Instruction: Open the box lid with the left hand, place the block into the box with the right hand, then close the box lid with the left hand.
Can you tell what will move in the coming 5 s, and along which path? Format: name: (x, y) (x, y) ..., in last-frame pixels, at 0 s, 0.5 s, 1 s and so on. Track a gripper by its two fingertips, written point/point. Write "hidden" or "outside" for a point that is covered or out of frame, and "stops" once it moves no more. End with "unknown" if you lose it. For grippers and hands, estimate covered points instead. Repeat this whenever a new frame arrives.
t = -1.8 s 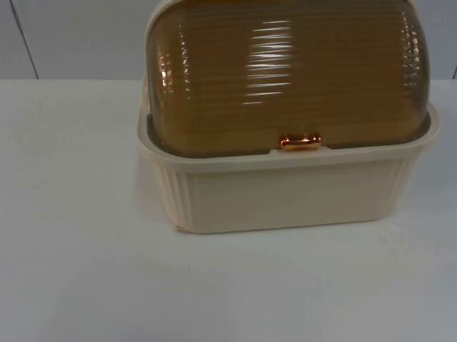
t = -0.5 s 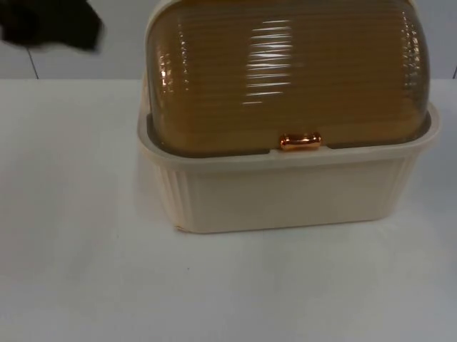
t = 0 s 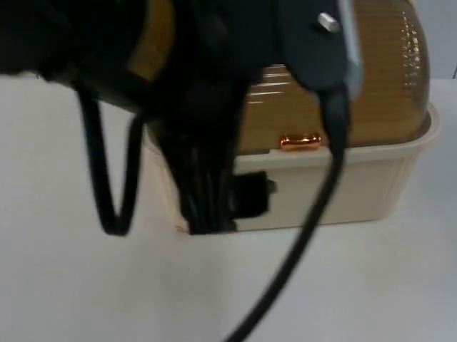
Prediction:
translucent brown box lid: (288, 76) (288, 76) (288, 76) (288, 76) (288, 76) (288, 76) (288, 76) (288, 66) (287, 51) (287, 36) (284, 25)
robot's left gripper: (241, 78)/(251, 185) (308, 122)/(290, 215) (308, 96)/(311, 184) (316, 142)/(317, 151) (328, 172)/(328, 172) (315, 145)/(315, 145) (318, 152)/(318, 152) (313, 159)/(313, 159) (293, 138)/(293, 138) (292, 92)/(292, 92) (260, 14)/(260, 14)

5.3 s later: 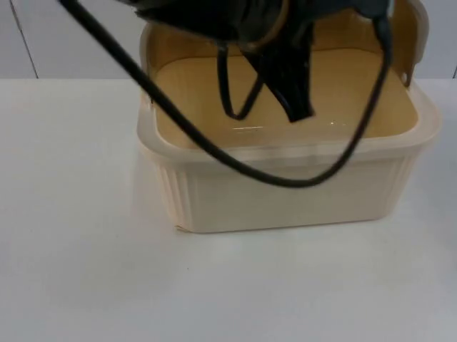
robot's left gripper: (288, 38)/(288, 38) outside outside outside outside outside outside outside outside outside outside

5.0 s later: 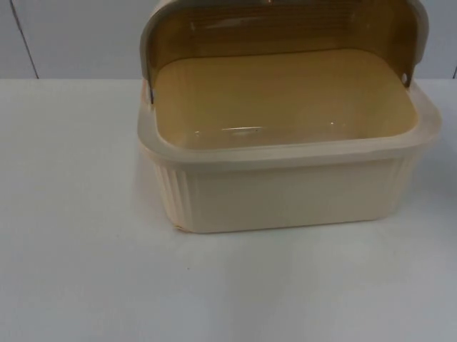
robot's right gripper: outside (393, 49)/(428, 39) (354, 92)/(386, 81) (334, 100)/(365, 88) (315, 101)/(373, 79) (410, 54)/outside outside outside outside outside outside

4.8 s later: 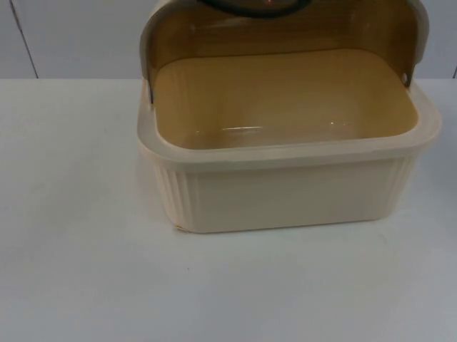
translucent brown box lid: (282, 18) (282, 18) (282, 18) (283, 17) (286, 30) (288, 76) stops
robot's left gripper: outside outside outside outside (313, 21)/(313, 21) (301, 140)/(301, 140) outside outside outside outside outside

